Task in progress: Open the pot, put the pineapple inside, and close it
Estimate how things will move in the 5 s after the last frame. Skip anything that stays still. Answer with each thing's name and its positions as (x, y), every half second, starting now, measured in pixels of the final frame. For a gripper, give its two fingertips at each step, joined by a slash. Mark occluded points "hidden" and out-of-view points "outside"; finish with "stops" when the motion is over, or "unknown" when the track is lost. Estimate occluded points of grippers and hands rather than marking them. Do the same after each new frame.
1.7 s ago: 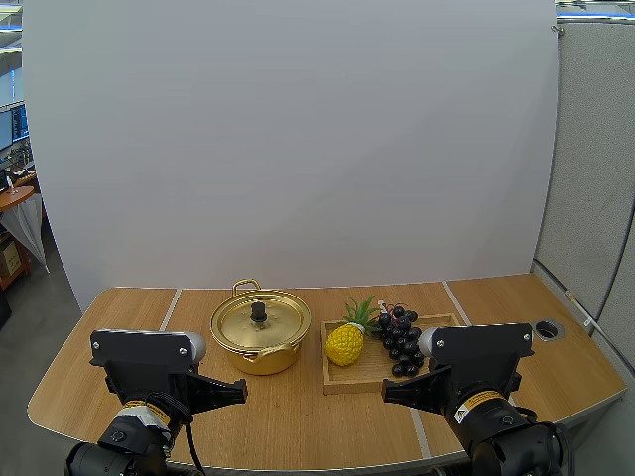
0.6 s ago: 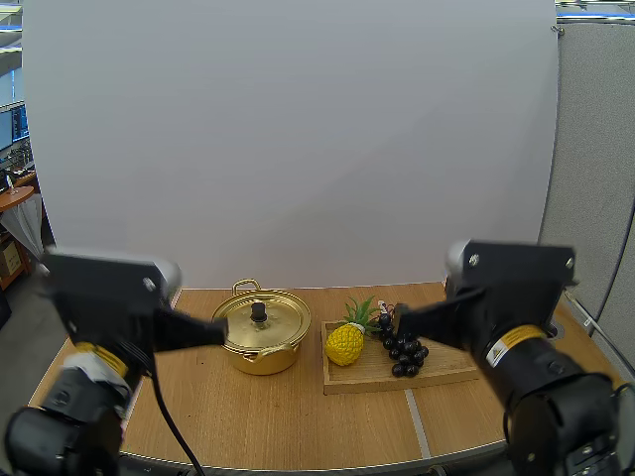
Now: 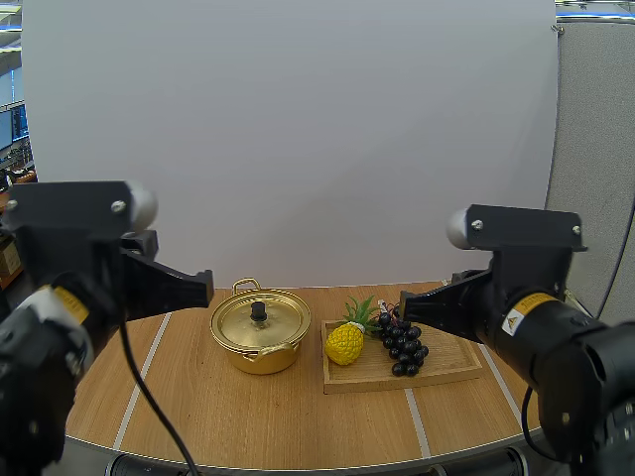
gold pot lid with black knob: (260, 320) (260, 320) (260, 320) (260, 320) (260, 320) (260, 320) (260, 320) (259, 317) (253, 233) (233, 88) (223, 33)
left gripper: (127, 239)/(152, 238) (161, 261)/(186, 263) (196, 283)/(220, 288) (224, 294)/(247, 300) (239, 298)/(264, 304) (246, 303)/(275, 311) (250, 313)/(273, 319) (252, 311)/(267, 315) (243, 229)/(257, 233) (220, 83)/(236, 87) (210, 29)/(227, 32)
right gripper: (451, 280)/(466, 277) (431, 292)/(446, 289) (411, 305)/(425, 302) (402, 309)/(416, 306) (402, 308)/(416, 305) stops

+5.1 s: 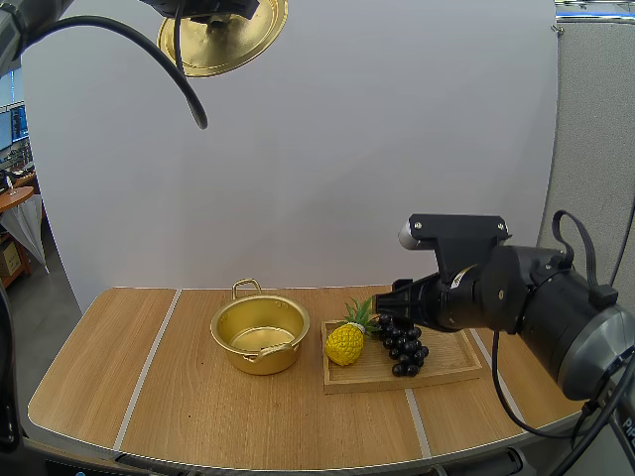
yellow toy pineapple: (349, 335) (349, 335) (349, 335) (349, 335) (349, 335) (349, 335) (349, 336) (348, 337) (348, 338) (341, 322) (305, 309)
right gripper: (396, 308)/(413, 305) (368, 321)/(395, 318) (340, 334)/(377, 330) (326, 302)/(379, 315) (326, 314)/(373, 331) (326, 328)/(371, 345) (326, 337)/(369, 353) (326, 339)/(367, 355) (328, 340)/(365, 355) (320, 322)/(356, 337) (286, 318)/(324, 319)

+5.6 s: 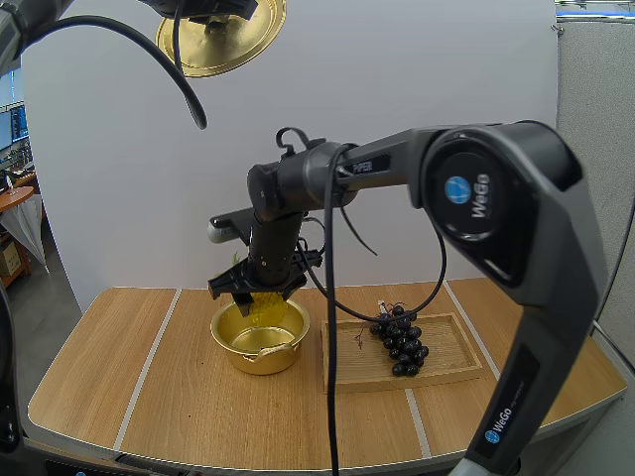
gold pot lid with black knob: (221, 27) (221, 27) (221, 27) (221, 27) (221, 27) (221, 27) (221, 27) (221, 27) (221, 27) (222, 39) (226, 90)
yellow toy pineapple: (260, 297) (262, 322) (263, 334) stops
left gripper: (208, 23)/(225, 26) (208, 23)/(225, 26) (208, 23)/(225, 26) (208, 23)/(225, 26) (208, 23)/(225, 26) (208, 23)/(225, 26) (208, 23)/(225, 26) (208, 23)/(225, 26) (208, 23)/(225, 26) (209, 33)/(226, 36) (213, 83)/(230, 87)
right gripper: (244, 315)/(285, 300) (248, 339)/(287, 324) (250, 351)/(288, 335) (246, 343)/(287, 327) (245, 286)/(291, 271) (268, 238)/(321, 225) (320, 216)/(362, 216) (355, 201)/(399, 201) (375, 191)/(422, 191) stops

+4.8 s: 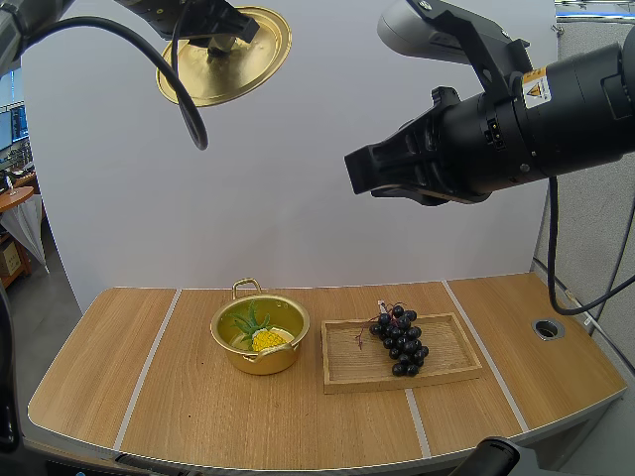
gold pot lid with black knob: (223, 57) (229, 141) (233, 238) (238, 284) (245, 292) (251, 302) (257, 312) (260, 316) (265, 316) (261, 319) (260, 320)
left gripper: (210, 49)/(227, 53) (217, 134)/(234, 138) (222, 232)/(238, 236) (227, 279)/(243, 284) (235, 287)/(250, 291) (241, 296)/(256, 301) (248, 306)/(262, 310) (252, 309)/(265, 314) (257, 310)/(271, 315) (254, 313)/(268, 318) (250, 314)/(269, 321)

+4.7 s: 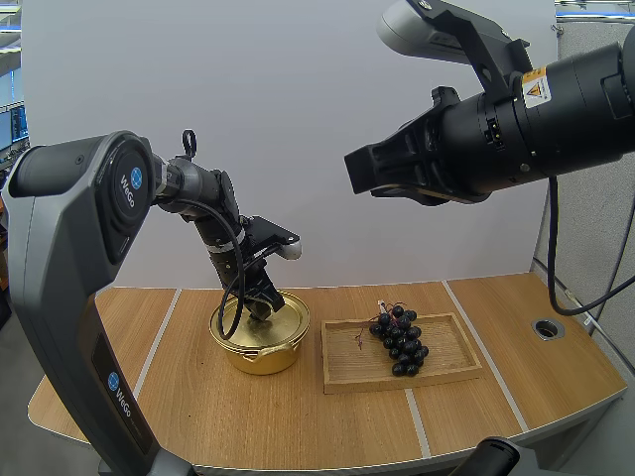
left gripper: (252, 314)/(266, 319) (248, 313)/(272, 321) (222, 191)/(251, 193) (186, 80)/(222, 78) (109, 16)/(153, 20) (85, 47)/(131, 44) (70, 114)/(116, 103) (91, 188)/(130, 178) (132, 249)/(163, 248) (153, 308)/(185, 309) (165, 346)/(196, 347)
right gripper: (375, 191)/(422, 191) (375, 191)/(422, 191) (375, 191)/(422, 191) (375, 191)/(421, 191) (373, 191)/(420, 191) (455, 171)/(502, 171) (503, 164)/(548, 160) (478, 193)/(521, 196) (430, 286)/(466, 285) (422, 331)/(454, 329) (418, 352)/(449, 350)

